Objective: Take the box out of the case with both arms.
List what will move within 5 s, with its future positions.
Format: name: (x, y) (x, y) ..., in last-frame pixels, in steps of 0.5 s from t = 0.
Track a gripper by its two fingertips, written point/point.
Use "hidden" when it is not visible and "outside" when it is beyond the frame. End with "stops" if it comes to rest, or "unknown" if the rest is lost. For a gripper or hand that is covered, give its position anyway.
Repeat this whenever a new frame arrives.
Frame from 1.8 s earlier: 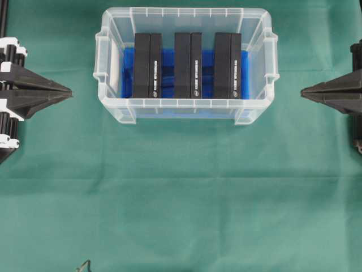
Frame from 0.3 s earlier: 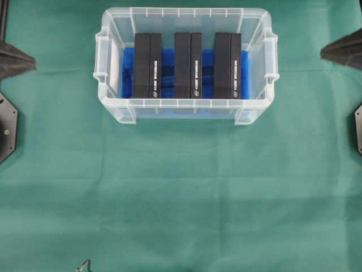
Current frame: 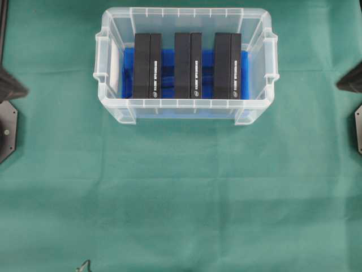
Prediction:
left gripper: (28, 90)/(28, 94) outside outside outside outside outside (0, 60)/(14, 62) (1, 57)/(18, 59) (12, 54)/(50, 57) (60, 48)/(98, 52) (98, 42)/(136, 47)
right gripper: (337, 84)/(337, 87) outside outside outside outside outside (358, 42)/(361, 39) (350, 41)/(360, 38) (309, 39)/(346, 36) (246, 37)/(283, 34) (219, 36)/(256, 33)

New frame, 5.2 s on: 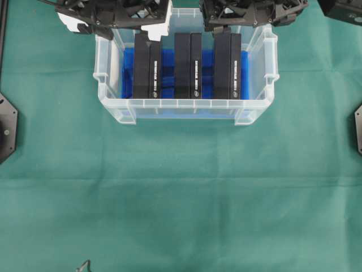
left gripper: (110, 39)/(149, 44) (115, 40)/(153, 46) (118, 42)/(156, 48) (118, 42)/(156, 48) (118, 42)/(155, 48) (118, 41)/(155, 47) (118, 41)/(156, 48) (121, 45)/(158, 51) (124, 53)/(160, 58) (127, 63)/(163, 66) (130, 67)/(163, 70)
right gripper: (215, 37)/(253, 34) (214, 39)/(252, 36) (215, 40)/(252, 38) (215, 41)/(253, 38) (215, 41)/(253, 38) (215, 41)/(253, 38) (215, 42)/(252, 39) (213, 47)/(250, 45) (210, 56)/(247, 54) (209, 65)/(245, 62) (209, 69)/(242, 67)

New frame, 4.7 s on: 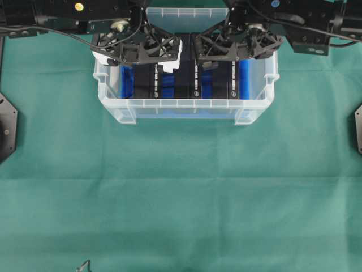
black camera box: (148, 72) (149, 72) (148, 72) (146, 70) (145, 68) (143, 65) (144, 52) (135, 38) (130, 36) stops
black camera box: (226, 72) (225, 72) (225, 71) (228, 70) (230, 66) (232, 63) (237, 49) (241, 22) (243, 17) (243, 20) (243, 20)
left gripper: (128, 66)/(164, 69) (132, 68)/(163, 70) (134, 69)/(162, 71) (132, 68)/(159, 70) (131, 63)/(159, 65) (129, 59)/(157, 61) (127, 41)/(159, 45) (116, 22)/(153, 26) (111, 19)/(149, 23) stops
right gripper: (208, 68)/(244, 66) (209, 69)/(241, 67) (211, 70)/(239, 68) (214, 69)/(242, 66) (216, 64)/(244, 62) (218, 59)/(247, 57) (220, 39)/(253, 36) (223, 11)/(260, 8) (224, 6)/(262, 4) stops

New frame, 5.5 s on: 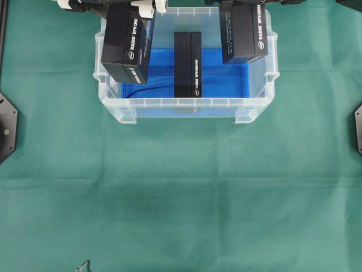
black camera box: (128, 37) (129, 40) (128, 91) (121, 157) (115, 183) (114, 184) (114, 184) (114, 183) (117, 183) (128, 186) (136, 189)
black camera box: (243, 20) (246, 26) (247, 80) (255, 148) (259, 177) (260, 178) (260, 178) (256, 179) (248, 183) (240, 188) (233, 191)
left gripper: (109, 20)/(147, 24) (110, 24)/(148, 28) (108, 81)/(146, 84) (100, 152)/(140, 154) (93, 182)/(134, 184) (93, 182)/(134, 185) (93, 182)/(134, 185) (93, 181)/(133, 183) (99, 182)/(135, 184) (111, 185)/(144, 186) (121, 187)/(151, 188)
right gripper: (225, 9)/(262, 6) (227, 15)/(265, 12) (229, 73)/(267, 70) (236, 146)/(276, 142) (239, 178)/(281, 173) (240, 179)/(281, 174) (240, 179)/(281, 175) (237, 181)/(277, 176) (231, 185)/(267, 181) (224, 188)/(257, 185) (219, 191)/(249, 187)

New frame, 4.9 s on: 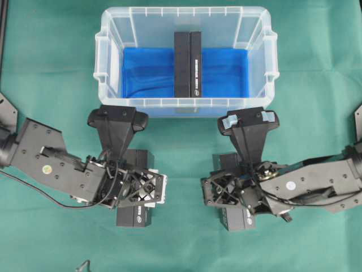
left gripper: (120, 187)/(150, 188) (121, 188)/(155, 190) (122, 189)/(159, 191) (120, 187)/(159, 189) (111, 177)/(153, 180) (88, 167)/(131, 169) (55, 162)/(96, 165) (23, 158)/(61, 161) (2, 154)/(38, 157) (1, 150)/(35, 152) (0, 145)/(31, 148)
right gripper: (219, 191)/(249, 188) (217, 189)/(249, 186) (214, 188)/(250, 184) (215, 185)/(253, 181) (224, 178)/(264, 174) (243, 170)/(285, 166) (270, 163)/(310, 159) (297, 155)/(335, 152) (315, 149)/(352, 146) (322, 144)/(356, 141) (328, 140)/(360, 137)

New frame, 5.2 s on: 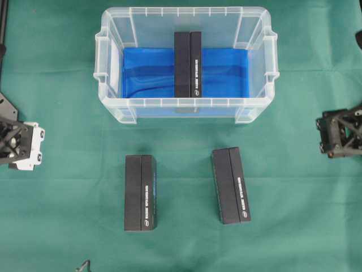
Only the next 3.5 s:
left gripper: (0, 143)/(29, 146) (3, 105)/(36, 106) (5, 81)/(40, 81) (5, 81)/(40, 79) stops
right gripper: (330, 138)/(361, 135) (329, 89)/(361, 85) (328, 58)/(361, 54) (328, 57)/(361, 53) stops

